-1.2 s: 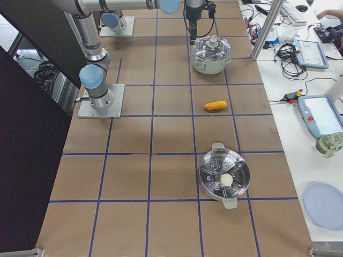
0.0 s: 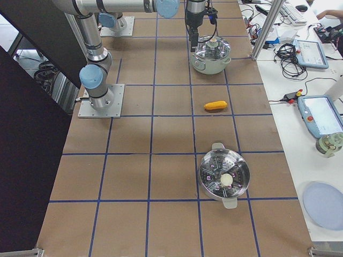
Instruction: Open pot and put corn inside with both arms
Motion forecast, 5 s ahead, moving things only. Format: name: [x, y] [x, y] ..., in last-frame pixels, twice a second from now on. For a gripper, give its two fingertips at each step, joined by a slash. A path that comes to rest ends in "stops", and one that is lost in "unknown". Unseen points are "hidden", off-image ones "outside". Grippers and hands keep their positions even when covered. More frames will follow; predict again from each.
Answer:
yellow corn cob: [215, 105] [215, 105] [215, 105] [215, 105] [216, 105] [216, 105] [216, 89] [216, 69] [212, 52] [210, 47] [210, 51]
glass pot lid: [211, 47] [211, 47] [211, 47] [211, 47] [211, 47] [212, 46] [210, 30] [207, 10] [207, 15] [206, 19] [206, 22]
left gripper: outside outside outside [214, 43]/[213, 37] [213, 44]/[213, 39] [213, 42]/[213, 39] [212, 27]/[211, 24] [210, 8]/[209, 5] [208, 12]/[208, 10] [208, 16]/[207, 13] [207, 19]/[207, 16]
right gripper: [193, 51]/[193, 44] [195, 63]/[195, 55] [205, 83]/[204, 76] [216, 105]/[215, 97] [217, 112]/[216, 104] [217, 109]/[216, 103] [217, 93]/[216, 87] [216, 72]/[215, 67] [212, 55]/[211, 50] [209, 50]/[209, 45] [209, 54]/[208, 49]

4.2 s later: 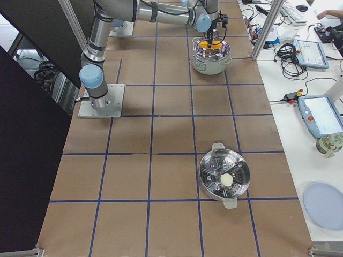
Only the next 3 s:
yellow corn cob: [211, 45] [210, 49] [209, 53] stops
glass pot lid: [206, 17] [206, 20] [206, 24] stops
left gripper: [208, 14]/[207, 12] [208, 18]/[207, 14] [207, 21]/[207, 17] [207, 22]/[206, 19] outside outside outside
right gripper: [210, 48]/[209, 43] [209, 52]/[209, 47] [209, 56]/[208, 50] [207, 54]/[207, 48] [205, 44]/[204, 37] [198, 40]/[198, 33] [190, 40]/[190, 34]

